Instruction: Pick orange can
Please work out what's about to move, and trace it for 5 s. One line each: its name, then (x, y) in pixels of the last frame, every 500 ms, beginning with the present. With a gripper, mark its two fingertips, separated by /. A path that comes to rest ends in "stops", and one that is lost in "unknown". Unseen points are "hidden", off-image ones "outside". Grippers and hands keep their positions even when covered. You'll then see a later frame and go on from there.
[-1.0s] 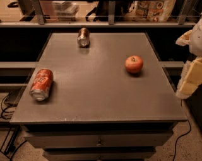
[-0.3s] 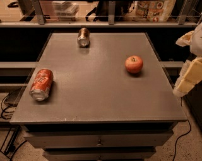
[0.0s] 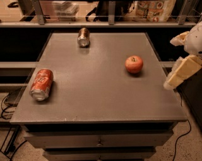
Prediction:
robot gripper with yellow fingers: (166, 86)/(171, 42) (150, 77)/(159, 38) (138, 73)/(149, 37) (126, 64)/(139, 31) (114, 55)/(129, 26) (99, 47)/(118, 21) (80, 39)/(101, 19) (77, 39)/(100, 20) (72, 40)/(94, 22) (66, 40)/(87, 27) (62, 41)/(83, 30)

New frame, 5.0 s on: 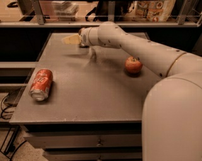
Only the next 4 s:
orange can: (83, 37) (78, 37) (76, 35) (75, 34) (74, 32) (73, 30) (72, 28) (71, 25) (71, 23)
robot gripper with yellow fingers: (62, 41)/(83, 30) (62, 42)/(81, 32) (64, 42)/(81, 32) (68, 41)/(81, 33) (72, 40)/(81, 33) (72, 38)/(80, 31) (71, 37)/(80, 30) (71, 35)/(80, 28) (71, 33)/(80, 26)

